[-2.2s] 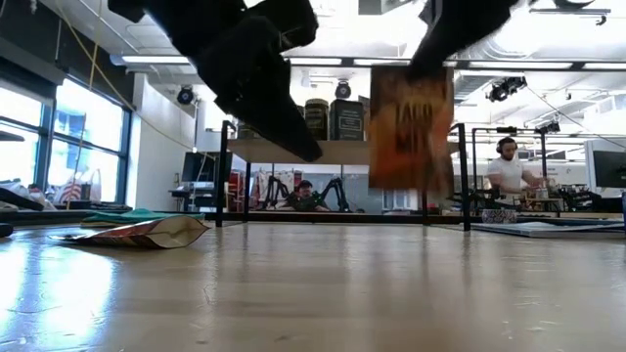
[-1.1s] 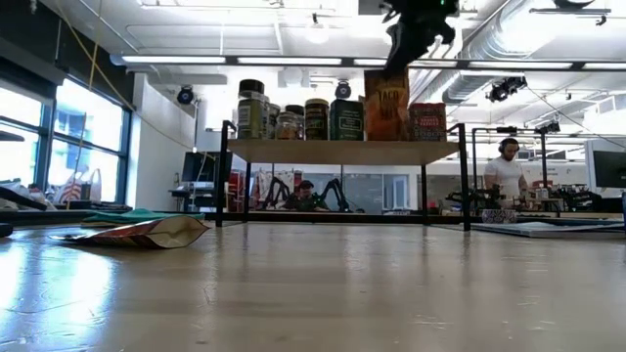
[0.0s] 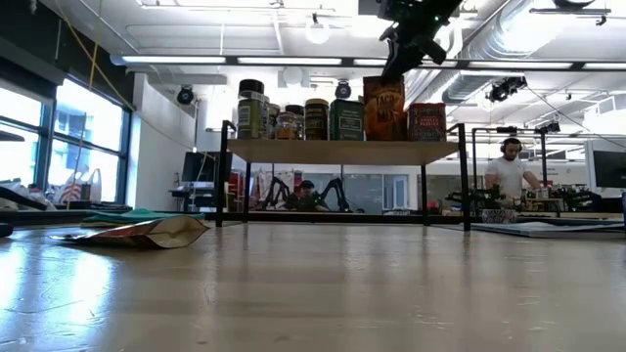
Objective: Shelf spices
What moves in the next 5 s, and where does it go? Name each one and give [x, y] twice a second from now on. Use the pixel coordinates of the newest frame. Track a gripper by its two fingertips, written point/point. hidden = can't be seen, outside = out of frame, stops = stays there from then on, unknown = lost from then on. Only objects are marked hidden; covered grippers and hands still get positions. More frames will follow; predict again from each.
orange taco seasoning pouch: [141, 233] [141, 233] [141, 233] [141, 233] [141, 233] [149, 233] [170, 233] [181, 234] [186, 234] [227, 239] [280, 246]
robot's left gripper: outside outside outside [158, 32]/[148, 1] [115, 196]/[127, 195] [226, 191]/[231, 185] [140, 233]/[143, 231] [260, 144]/[261, 136] [75, 212]/[73, 210] [175, 226]/[176, 227] [194, 221]/[193, 220]
robot's right gripper: [380, 82]/[380, 82] [382, 89]/[380, 87] [377, 58]/[375, 56] [385, 16]/[383, 17] [415, 68]/[412, 70] [397, 37]/[395, 41] [390, 36]/[389, 40] [372, 29]/[372, 34] [226, 137]/[229, 140] [265, 236]/[266, 238] [341, 204]/[339, 205]

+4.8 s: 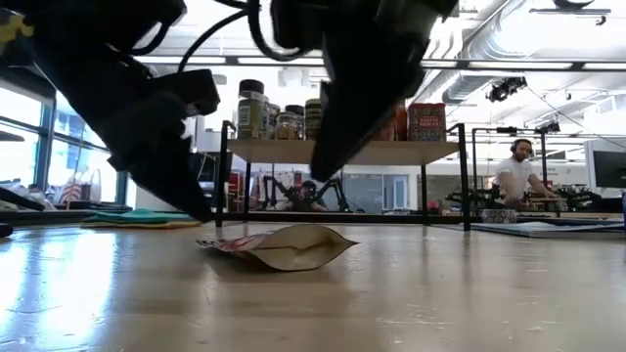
orange taco seasoning pouch: [278, 246] [284, 245] [286, 244] [288, 244] [280, 245] [276, 243] [268, 231] [241, 181] [231, 149] [249, 129] [318, 82]
robot's left gripper: [211, 217]/[212, 217] [159, 233]/[157, 230] [199, 247]/[201, 239] [205, 244]/[225, 201] [210, 253]/[227, 217] [200, 240]/[205, 218] [189, 215]/[189, 215] [204, 129]/[204, 129] [216, 77]/[216, 77] [219, 74]/[219, 73] [214, 64]/[210, 36]
robot's right gripper: [314, 181]/[313, 186] [310, 232]/[310, 234] [330, 273]/[329, 276] [328, 273]/[327, 276] [324, 270]/[323, 273] [320, 267]/[319, 270] [322, 200]/[322, 201] [293, 124]/[296, 136] [262, 62]/[265, 88] [251, 87]/[252, 88] [326, 23]/[326, 23]

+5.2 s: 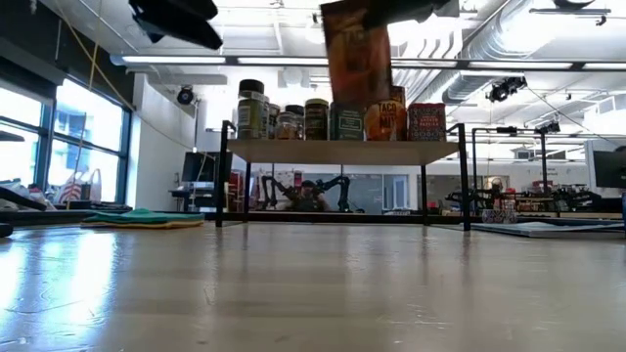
orange taco seasoning pouch: [358, 56] [373, 89] [379, 104] [384, 109] [389, 111] stops
robot's left gripper: [221, 47]/[217, 20] [232, 36]/[228, 9] [232, 35]/[229, 9] [234, 33]/[231, 5] [234, 33]/[231, 5] [235, 32]/[233, 2] outside outside [172, 49]/[172, 42] [179, 57]/[179, 57] [155, 51]/[155, 51]
robot's right gripper: [360, 23]/[360, 23] [374, 54]/[374, 54] [385, 83]/[385, 83] [386, 89]/[385, 89] [388, 83]/[388, 83] [388, 48]/[388, 49] outside outside outside outside [549, 20]/[549, 20]

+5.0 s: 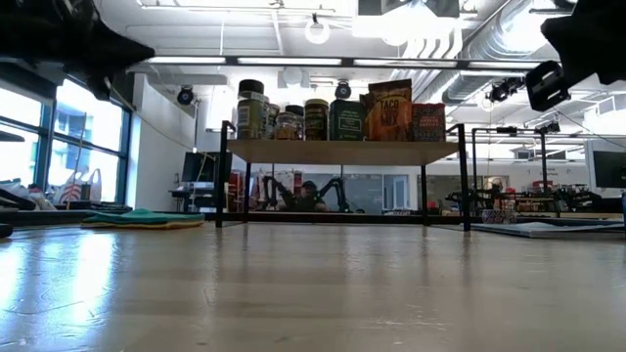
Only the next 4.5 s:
robot's left gripper: [155, 51]/[155, 51] [163, 51]/[163, 51] [166, 82]/[166, 82] [166, 86]/[166, 86] stops
robot's right gripper: [549, 20]/[549, 20] [548, 17]/[548, 17] [506, 48]/[506, 48] [482, 85]/[482, 85] [483, 122]/[483, 122] [486, 108]/[486, 108] [489, 90]/[489, 90] stops

